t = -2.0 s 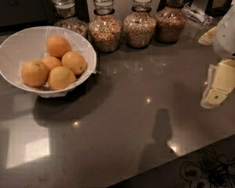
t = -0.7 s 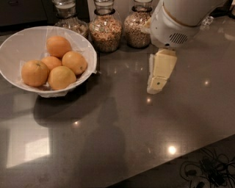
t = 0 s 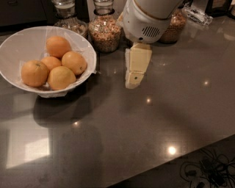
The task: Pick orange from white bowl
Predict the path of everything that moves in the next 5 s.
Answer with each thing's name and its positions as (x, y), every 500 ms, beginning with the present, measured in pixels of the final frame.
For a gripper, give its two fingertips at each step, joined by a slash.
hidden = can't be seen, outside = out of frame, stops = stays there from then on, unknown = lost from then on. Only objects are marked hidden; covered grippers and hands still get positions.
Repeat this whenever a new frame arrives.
robot gripper: (130, 86)/(117, 23) (112, 81)/(99, 20) (91, 74)/(78, 14) (70, 66)/(54, 8) (58, 67)/(40, 9) (50, 73)/(31, 14) (29, 81)/(10, 34) (25, 83)/(6, 41) (27, 84)/(10, 44) (33, 84)/(17, 45) (42, 85)/(29, 50)

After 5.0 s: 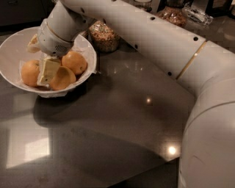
large orange: (35, 73) (35, 73) (35, 73) (34, 73) (34, 73) (34, 73) (34, 73) (33, 72) (30, 70) (34, 67) (30, 70)
robot gripper: (42, 85)/(29, 50) (38, 85)/(25, 51) (36, 85)/(23, 53) (34, 85)/(22, 57) (32, 85)/(22, 60) (32, 85)/(22, 61) (32, 86)/(22, 62) (32, 84)/(21, 61) (32, 81)/(19, 59) (35, 62)/(29, 48) (40, 44)/(38, 40)

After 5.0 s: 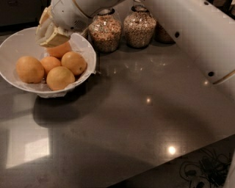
robot gripper: (40, 44)/(38, 40) (39, 44)/(37, 40) (39, 46)/(36, 42) (41, 54)/(34, 39) (43, 62)/(32, 36) (42, 68)/(29, 35) (38, 69)/(23, 40) (34, 75)/(19, 45) (34, 79)/(19, 51) (33, 83)/(19, 56) (30, 84)/(20, 59)

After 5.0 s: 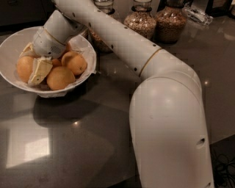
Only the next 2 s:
large orange: (30, 70) (31, 68) (33, 65) (44, 56) (58, 53)
robot gripper: (30, 84)/(20, 59) (32, 83)/(20, 57) (36, 80)/(21, 53) (46, 72)/(30, 42) (60, 70)/(44, 39)

